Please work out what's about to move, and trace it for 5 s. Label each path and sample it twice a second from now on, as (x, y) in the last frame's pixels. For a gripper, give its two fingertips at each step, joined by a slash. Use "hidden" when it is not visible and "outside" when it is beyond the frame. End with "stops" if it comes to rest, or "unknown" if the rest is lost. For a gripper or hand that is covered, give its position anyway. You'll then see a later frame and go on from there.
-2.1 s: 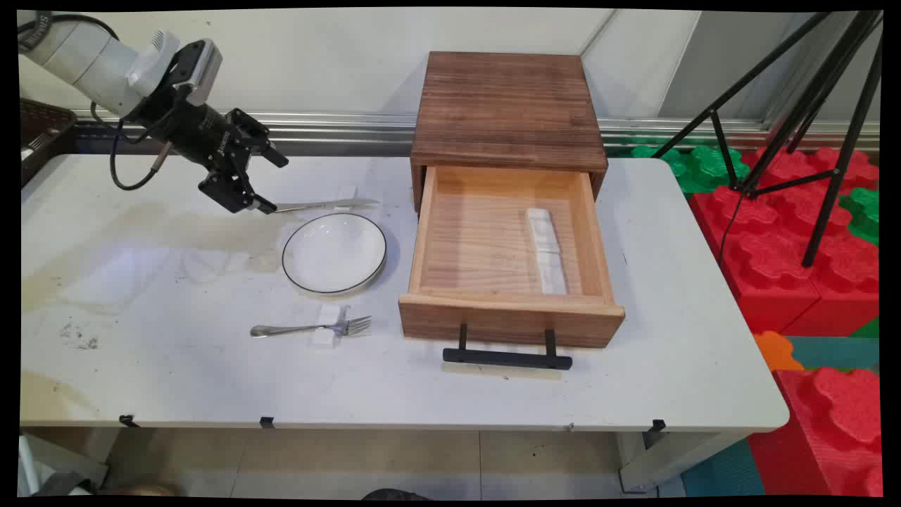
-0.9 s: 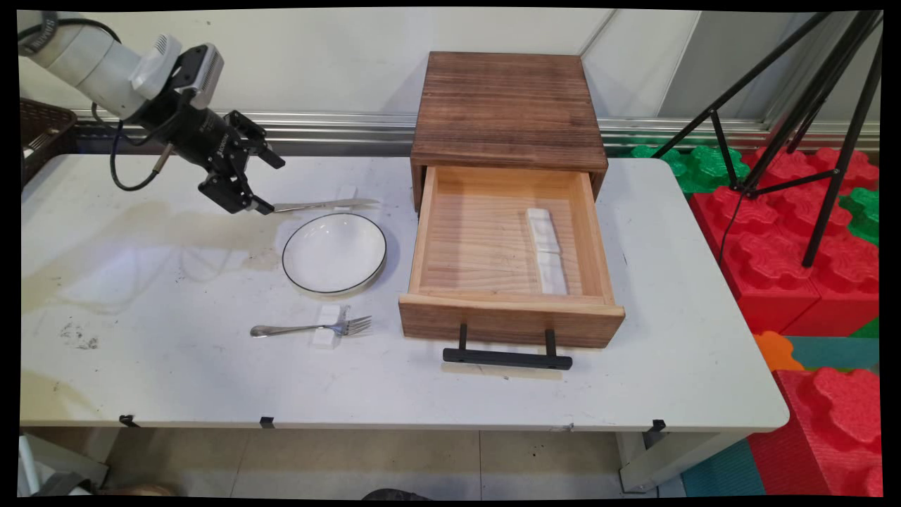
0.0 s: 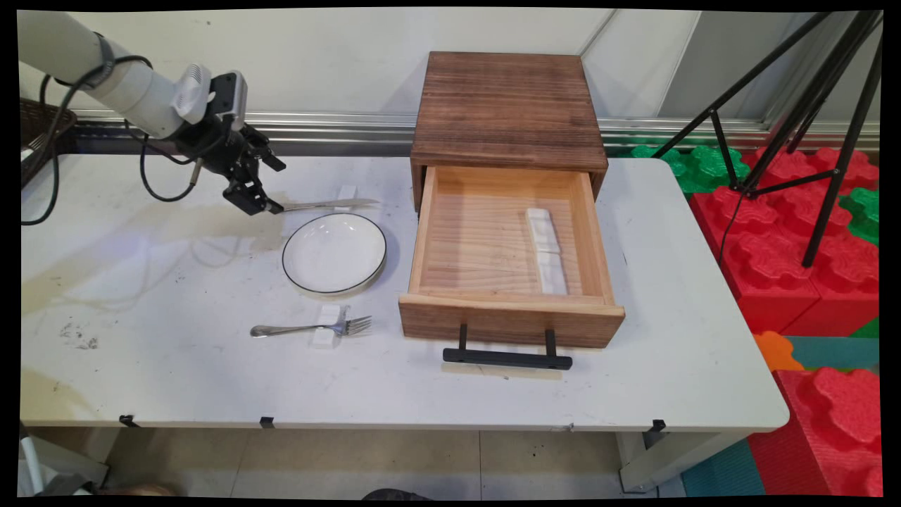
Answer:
silver table knife: (325, 204) (325, 204) (325, 204) (325, 204) (325, 204) (325, 204) (324, 202) (321, 199) (318, 195) (310, 186) (304, 172)
black robot gripper: (282, 210)/(284, 166) (287, 211)/(287, 169) (296, 215)/(296, 175) (306, 219)/(305, 180) (312, 218)/(311, 182) (317, 216)/(316, 182) (317, 212)/(317, 185) (316, 206)/(316, 190) (314, 199)/(314, 192) (307, 191)/(307, 184) (299, 178)/(302, 171)

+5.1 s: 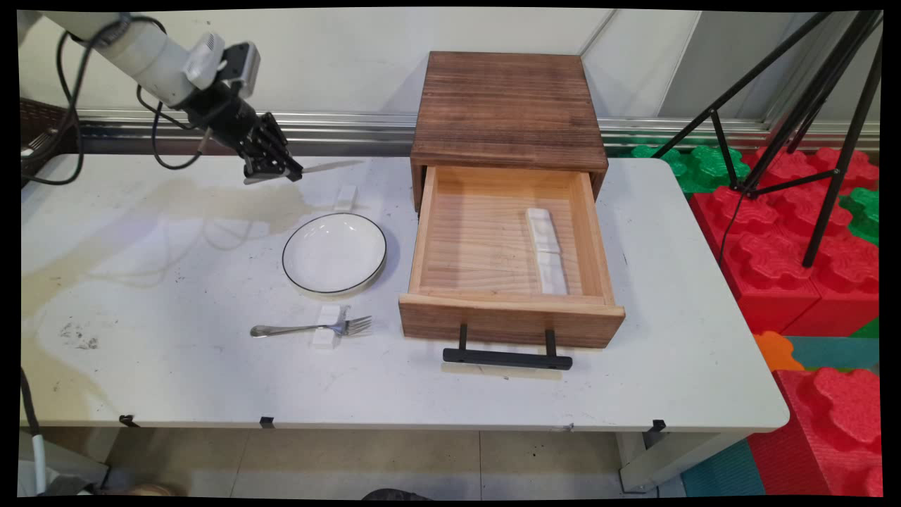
silver table knife: (303, 170) (338, 161) (374, 151) (410, 145) (448, 155) (482, 179) (508, 196) (516, 208) (520, 217) (516, 221) (510, 227)
black robot gripper: (298, 176)/(301, 169) (332, 168)/(335, 160) (366, 160)/(369, 152) (400, 155)/(403, 147) (437, 165)/(440, 157) (473, 187)/(475, 179) (500, 204)/(501, 196) (510, 215)/(510, 206) (512, 224)/(512, 215) stops

